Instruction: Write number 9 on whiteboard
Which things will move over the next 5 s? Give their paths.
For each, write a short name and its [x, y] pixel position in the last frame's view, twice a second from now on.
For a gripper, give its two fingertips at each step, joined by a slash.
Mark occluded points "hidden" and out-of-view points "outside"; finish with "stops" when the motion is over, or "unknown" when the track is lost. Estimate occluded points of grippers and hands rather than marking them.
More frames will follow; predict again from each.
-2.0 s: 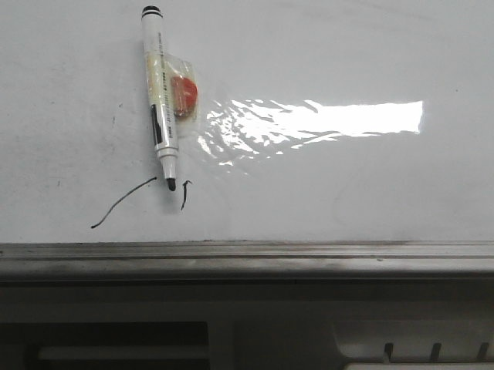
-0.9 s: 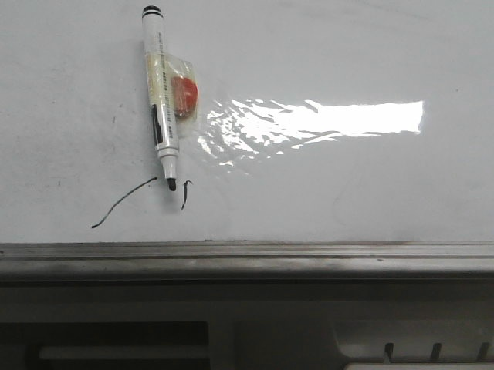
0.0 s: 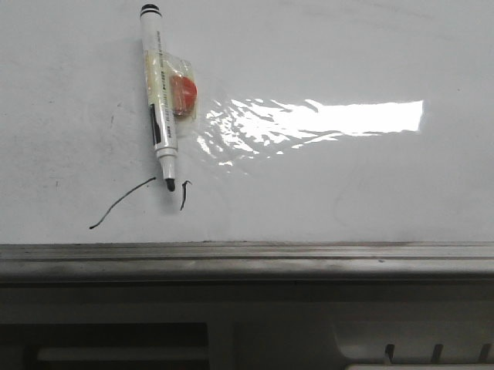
white marker with taped red magnet: [164, 97] [164, 97] [164, 97] [165, 96] [171, 82] [188, 52] [202, 39] [205, 39] hidden [345, 5] [330, 8]
left gripper: outside outside [93, 106]/[49, 139] [160, 131]/[133, 69] [198, 145]/[182, 66] [201, 149]/[185, 131] [215, 161]/[195, 144] [222, 162]/[201, 148] outside outside outside

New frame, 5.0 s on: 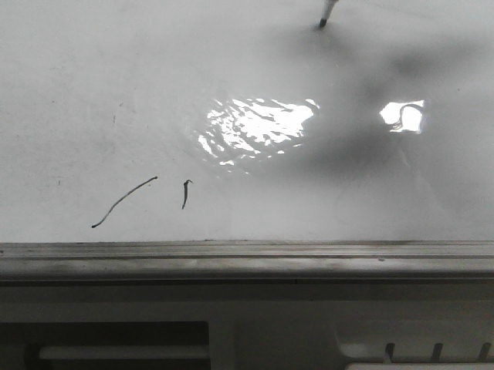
white marker with taped red magnet: [330, 8] [308, 27] [327, 12] [320, 22] [320, 55] [295, 40] [272, 44] [279, 50] [280, 47] [263, 72] [215, 103]
left gripper: outside outside outside outside outside [77, 51]/[50, 50] [246, 114]/[217, 103] [309, 157]/[280, 141] [322, 107]/[295, 94] [303, 143]/[278, 127] [245, 181]/[223, 160]

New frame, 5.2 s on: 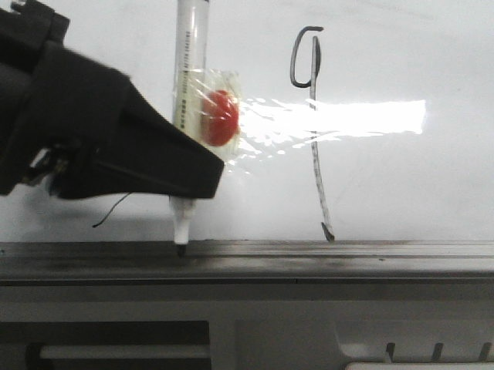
white marker with taped red magnet: [191, 112] [160, 52] [162, 45] [153, 39] stops
left gripper: [217, 180]/[197, 158] [180, 88]/[202, 34] [177, 79]/[226, 32] [152, 68]/[188, 27] outside outside outside outside outside outside outside

